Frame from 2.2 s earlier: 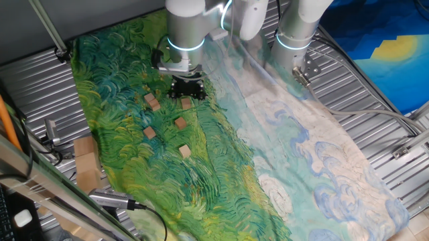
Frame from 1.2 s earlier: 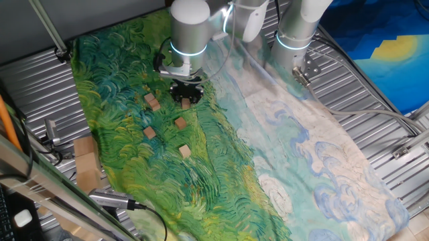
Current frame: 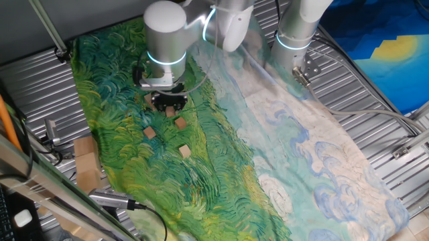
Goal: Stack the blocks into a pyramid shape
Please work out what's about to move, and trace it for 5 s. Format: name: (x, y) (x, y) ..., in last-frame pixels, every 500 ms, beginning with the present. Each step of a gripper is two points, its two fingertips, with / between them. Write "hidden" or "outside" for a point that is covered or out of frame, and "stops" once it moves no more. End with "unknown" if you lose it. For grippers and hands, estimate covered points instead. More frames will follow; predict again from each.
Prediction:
brown wooden cube: (170, 110) (165, 112) (161, 112) stops
gripper: (175, 113)/(167, 114) (168, 114)/(160, 115) (165, 113)/(157, 115) stops

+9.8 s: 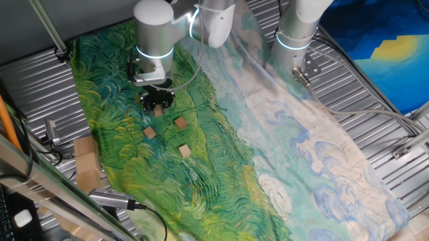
gripper: (162, 112)/(154, 114) (162, 112)/(155, 113) (163, 113)/(153, 115) (167, 110)/(151, 113) (174, 111)/(152, 113) (179, 116)/(160, 117) (178, 117)/(162, 118) (172, 118)/(167, 118) stops

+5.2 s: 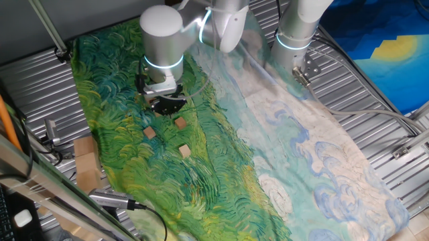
gripper: (170, 117)/(170, 117) (170, 117)/(170, 117) (181, 120)/(181, 120) (187, 119)/(186, 120) (191, 119)/(180, 122) (189, 119)/(169, 126) (189, 120)/(169, 127) (187, 122)/(173, 128) stops

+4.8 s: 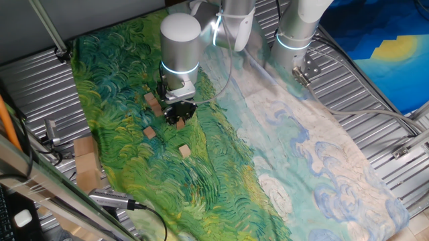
brown wooden cube: (180, 123) (180, 123) (178, 119) (176, 114) (173, 108) (168, 100) (162, 98) (156, 97) stops
gripper: (185, 123)/(175, 127) (185, 123)/(175, 127) (185, 123)/(175, 127) (180, 114)/(173, 116) (175, 109)/(168, 112) (171, 99)/(164, 102) (164, 98)/(157, 101) (159, 99)/(152, 101) (159, 96)/(152, 98) stops

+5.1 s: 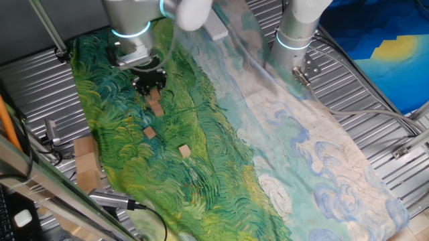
brown wooden cube: (154, 94) (148, 91) (146, 90) (146, 91) (148, 92) (150, 94) (152, 96) stops
gripper: (159, 95)/(152, 98) (156, 93)/(149, 95) (147, 91)/(140, 92) (150, 95)/(143, 97) (153, 96)/(146, 98) stops

